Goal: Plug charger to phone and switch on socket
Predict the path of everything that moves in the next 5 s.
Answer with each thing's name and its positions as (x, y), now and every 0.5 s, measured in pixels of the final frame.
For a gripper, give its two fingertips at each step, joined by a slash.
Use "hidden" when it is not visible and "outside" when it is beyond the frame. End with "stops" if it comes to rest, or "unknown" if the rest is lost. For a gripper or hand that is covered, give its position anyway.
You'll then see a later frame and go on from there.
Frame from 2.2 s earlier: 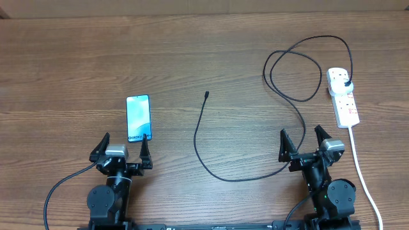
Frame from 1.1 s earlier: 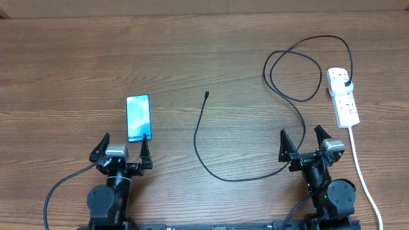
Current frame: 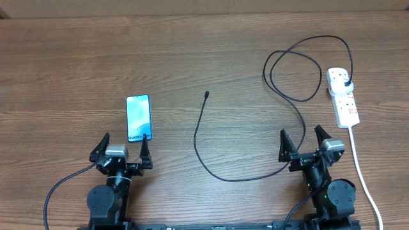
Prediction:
robot's left gripper: (109, 134)/(144, 135) (109, 134)/(144, 135) (109, 135)/(143, 135) (109, 134)/(143, 134) (110, 131)/(144, 132) (111, 98)/(146, 101) (121, 94)/(153, 95) (124, 112)/(153, 105) (125, 120)/(153, 115) (126, 121)/(153, 117) (128, 120)/(150, 117)

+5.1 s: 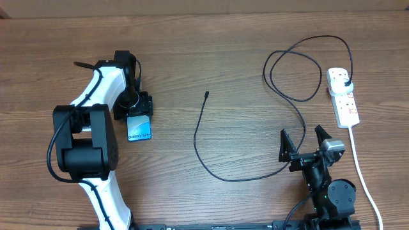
blue-screen smartphone: (139, 118) (147, 108) (155, 99) (163, 93) (169, 92) (175, 91) (182, 86) (184, 83) stops
robot's left gripper: (129, 120)/(149, 116) (129, 119)/(149, 115) (137, 99)/(157, 93) (161, 96)/(176, 84) (164, 98)/(178, 84) (171, 99)/(181, 80) (180, 93)/(186, 70) stops

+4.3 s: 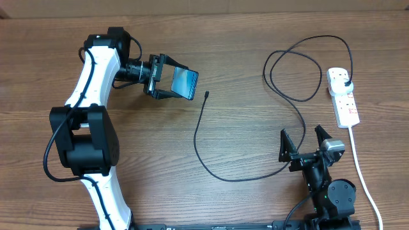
blue-screen smartphone: (184, 83) (184, 83) (184, 83) (184, 83) (184, 83) (184, 83) (182, 85) (178, 87) (174, 89) (178, 91) (178, 91)
robot's left gripper: (182, 92)/(186, 69) (182, 92)/(186, 68) (182, 92)/(186, 68) (182, 92)/(186, 68) (182, 92)/(186, 68) (182, 92)/(186, 68) (181, 93)/(185, 70) (175, 97)/(180, 75) (171, 99)/(177, 78) (176, 101)/(182, 79) (176, 101)/(182, 79)
robot's right gripper: (283, 130)/(314, 127) (283, 130)/(314, 126) (279, 134)/(310, 127) (279, 109)/(313, 102) (256, 79)/(282, 69) (248, 59)/(267, 64) (245, 58)/(262, 67) (199, 78)/(214, 86) (188, 85)/(198, 91) (185, 88)/(192, 92) (188, 89)/(190, 91)

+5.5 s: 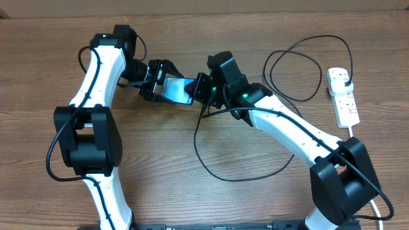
blue-screen smartphone: (177, 91) (195, 75) (202, 65) (203, 60) (199, 61) (196, 62) (186, 59) (164, 47) (164, 47) (163, 45) (148, 41)
robot's left gripper: (175, 100)/(182, 78) (178, 90)/(187, 63) (193, 72)/(200, 52) (196, 69)/(199, 57) (196, 66)/(198, 60) (197, 63)/(197, 62) (178, 51)/(178, 51) (167, 43)/(167, 43) (167, 43)/(167, 43) (167, 40)/(167, 40) (145, 35)/(145, 34)
robot's right gripper: (188, 88)/(188, 88) (205, 75)/(205, 75) (220, 65)/(220, 65) (212, 64)/(212, 64) (204, 67)/(204, 67) (203, 63)/(204, 70) (227, 63)/(236, 77) (214, 87)/(222, 95) (203, 95)/(214, 102) (203, 97)/(213, 102) (197, 91)/(207, 96)

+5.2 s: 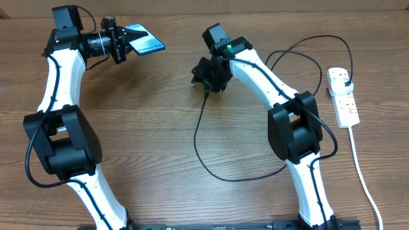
blue-screen smartphone: (142, 40) (142, 40) (141, 40) (144, 40) (143, 40) (142, 40) (141, 40) (141, 40) (142, 42) (150, 48) (156, 49)
black charger cable: (281, 100) (281, 100) (281, 100) (281, 100) (281, 100) (281, 100) (281, 100) (281, 100) (285, 98) (285, 91) (279, 96)
robot's left gripper: (146, 35)/(146, 34) (146, 35)/(146, 34) (146, 35)/(146, 34) (148, 35)/(148, 35) (147, 35)/(147, 35) (144, 36)/(144, 36) (144, 36)/(144, 36) (143, 36)/(143, 36) (144, 38)/(144, 37) (153, 44)/(153, 44) (161, 44)/(161, 44)
robot's right gripper: (194, 81)/(205, 87) (221, 44)/(238, 46) (233, 60)/(245, 61) (212, 98)/(222, 100) (212, 100)/(222, 102) (195, 100)/(207, 100) (200, 99)/(209, 99) (205, 100)/(206, 100) (218, 90)/(218, 90) (219, 62)/(219, 62) (189, 87)/(189, 87)

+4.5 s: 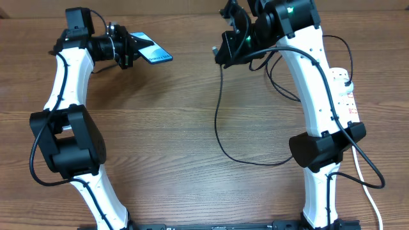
blue-screen smartphone: (150, 48) (156, 49) (156, 50) (157, 53) (159, 53) (160, 54) (160, 54) (162, 54) (164, 54) stops
black charger cable: (285, 91) (279, 96) stops
robot's left gripper: (153, 44)/(153, 44) (161, 44)/(161, 44) (161, 46)/(161, 46) (163, 47)/(163, 47) (166, 47)/(166, 47) (167, 48)/(167, 48) (166, 49)/(166, 49) (167, 49)/(167, 49) (169, 49)/(169, 49) stops
robot's right gripper: (219, 62)/(219, 62) (189, 87)/(189, 87) (182, 93)/(182, 93) (176, 91)/(176, 91) (177, 88)/(177, 88) (177, 88)/(177, 88) (179, 89)/(179, 89) stops

